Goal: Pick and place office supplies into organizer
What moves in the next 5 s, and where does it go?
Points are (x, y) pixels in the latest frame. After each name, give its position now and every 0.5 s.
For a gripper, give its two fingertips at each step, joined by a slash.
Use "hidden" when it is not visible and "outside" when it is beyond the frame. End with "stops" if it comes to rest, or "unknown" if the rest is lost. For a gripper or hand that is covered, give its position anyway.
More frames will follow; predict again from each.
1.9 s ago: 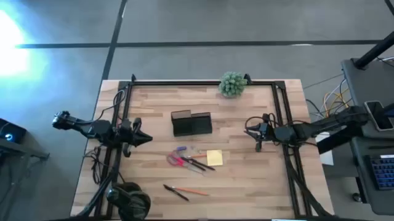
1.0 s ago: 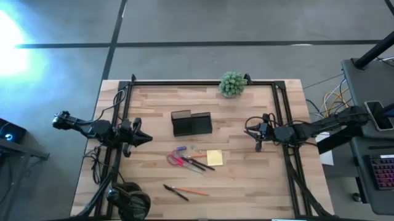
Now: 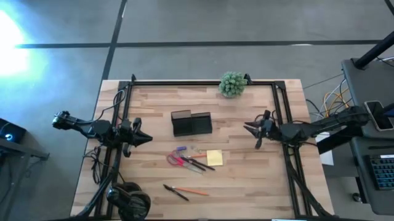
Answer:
robot's left gripper: (154, 140)/(154, 140) (154, 139)/(154, 139) (133, 117)/(133, 117) (125, 104)/(125, 104) (156, 117)/(156, 118) (171, 130)/(172, 134) (184, 143)/(185, 147) (191, 148)/(191, 153) (183, 156)/(183, 161) (198, 160)/(198, 165) (210, 157)/(212, 162)
robot's right gripper: (243, 126)/(244, 123) (244, 123)/(244, 122) (245, 119)/(245, 119) (250, 107)/(250, 107) (245, 129)/(250, 126) (232, 152)/(235, 146) (221, 149)/(222, 143) (221, 153)/(221, 146) (223, 152)/(223, 145) (221, 149)/(221, 142) (224, 149)/(224, 143)

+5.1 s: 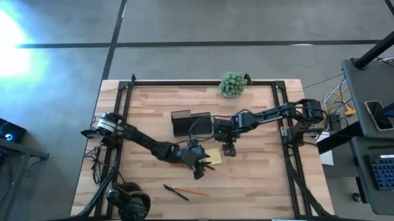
yellow sticky note pad: (213, 156) (213, 156) (213, 156) (213, 153) (213, 150) (211, 145) (208, 135) (204, 125) (202, 124) stops
robot's left gripper: (210, 157)/(211, 162) (210, 163)/(211, 166) (211, 163)/(212, 164) (211, 158)/(212, 159) (212, 155)/(212, 157) (212, 155)/(213, 156) (212, 155)/(213, 157) (199, 149)/(200, 150) (194, 143)/(195, 145) stops
robot's right gripper: (223, 149)/(223, 143) (217, 147)/(218, 140) (218, 149)/(218, 143) (217, 151)/(217, 144) (216, 148)/(216, 142) (215, 148)/(215, 143) (215, 142)/(215, 142) (210, 125)/(210, 125) (206, 121)/(206, 121) (206, 119)/(206, 118) (210, 123)/(211, 117)

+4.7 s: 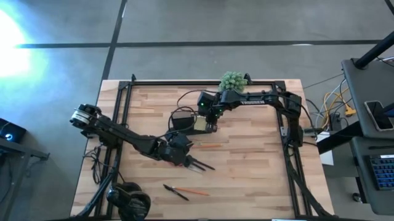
robot's left gripper: (192, 142)/(193, 143) (192, 145)/(193, 147) (190, 149)/(191, 150) (190, 148)/(191, 150) (190, 148)/(191, 150) (190, 148)/(191, 150) (188, 148)/(188, 150) (187, 143)/(190, 148) (188, 141)/(190, 147) (190, 143)/(191, 148) (191, 146)/(191, 147)
robot's right gripper: (208, 121)/(208, 118) (214, 132)/(213, 125) (222, 143)/(220, 138) (224, 145)/(223, 143) (222, 145)/(222, 144) stops

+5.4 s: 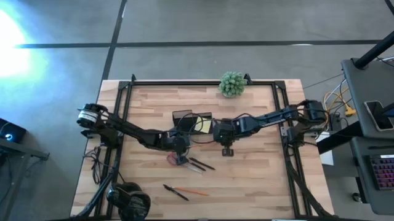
orange pencil: (202, 144) (185, 126) hidden hidden hidden hidden (179, 121) stops
robot's left gripper: (190, 147)/(190, 147) (172, 132)/(173, 132) (158, 117)/(158, 117) (158, 119)/(158, 119) (163, 117)/(163, 117) (166, 113)/(166, 118) (169, 114)/(171, 123) (165, 135)/(168, 143) (165, 146)/(168, 153) (165, 146)/(167, 153) (176, 152)/(177, 158)
robot's right gripper: (220, 141)/(220, 140) (222, 120)/(223, 118) (224, 117)/(225, 114) (225, 119)/(226, 117) (225, 119)/(226, 118) (224, 124)/(225, 121) (223, 150)/(223, 144) (219, 169)/(221, 163) (215, 167)/(215, 167) stops

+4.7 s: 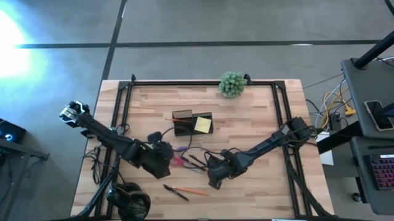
black pen: (201, 162) (200, 162) (200, 162) (200, 162) (199, 161) (188, 151) (173, 124) (174, 113) (180, 117) (182, 119) (182, 119)
robot's left gripper: (172, 150)/(173, 156) (180, 155)/(181, 161) (185, 151)/(185, 157) (193, 155)/(193, 161) (193, 160)/(192, 161) (183, 152)/(183, 153) (161, 112)/(162, 113) (167, 112)/(167, 112) (171, 113)/(171, 117) (161, 111)/(163, 120) (159, 134)/(160, 144)
robot's right gripper: (214, 169)/(214, 169) (214, 169)/(214, 169) (213, 169)/(213, 169) (213, 169)/(213, 169) (213, 169)/(213, 169) (212, 153)/(213, 152) (219, 140)/(220, 138) (219, 141)/(221, 139) (221, 141)/(222, 139) (209, 153)/(210, 151) (202, 171)/(203, 166)

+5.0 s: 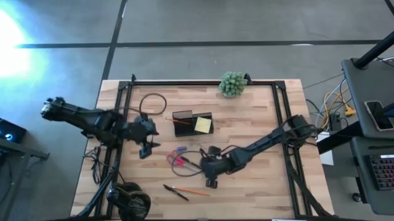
black pen: (193, 164) (193, 164) (192, 164) (188, 145) (185, 135) (185, 137) (186, 138) (181, 128) (181, 120) (183, 118) (183, 116)
pink-handled scissors: (182, 163) (179, 162) (173, 168) stops
robot's left gripper: (159, 134)/(160, 144) (161, 143)/(162, 153) (163, 143)/(164, 153) (167, 129)/(169, 139) (171, 130)/(172, 141) (177, 131)/(176, 139) (180, 136)/(180, 137) (175, 128)/(175, 129) (166, 113)/(166, 114) (173, 115)/(172, 117) (171, 113)/(171, 117)
robot's right gripper: (202, 171)/(203, 166) (198, 170)/(199, 166) (200, 165)/(201, 165) (194, 138)/(194, 137) (193, 139)/(193, 138) (193, 141)/(193, 141) (194, 141)/(194, 141) (197, 133)/(199, 130) (211, 132)/(216, 126) (212, 134)/(216, 128) (207, 153)/(208, 145)

